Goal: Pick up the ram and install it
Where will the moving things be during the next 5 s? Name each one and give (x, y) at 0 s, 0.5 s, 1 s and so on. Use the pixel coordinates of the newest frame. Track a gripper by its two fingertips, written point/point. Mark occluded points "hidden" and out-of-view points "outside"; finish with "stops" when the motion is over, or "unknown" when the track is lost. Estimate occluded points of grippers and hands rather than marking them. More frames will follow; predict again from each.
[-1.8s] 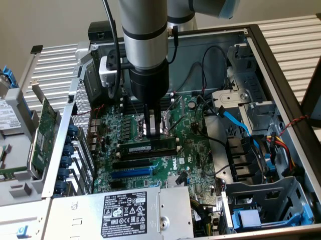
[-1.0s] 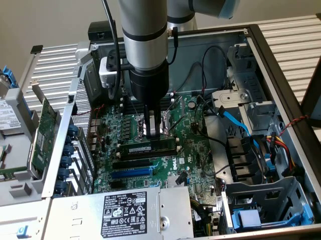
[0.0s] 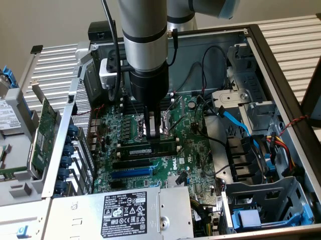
black robot gripper: (154, 146)/(153, 143) (153, 146)/(153, 141) (153, 146)/(152, 139) (152, 145)/(152, 138) (152, 145)/(151, 137) (152, 145)/(151, 137) (151, 145)/(151, 137) (150, 144)/(150, 137) (149, 143)/(149, 138) stops

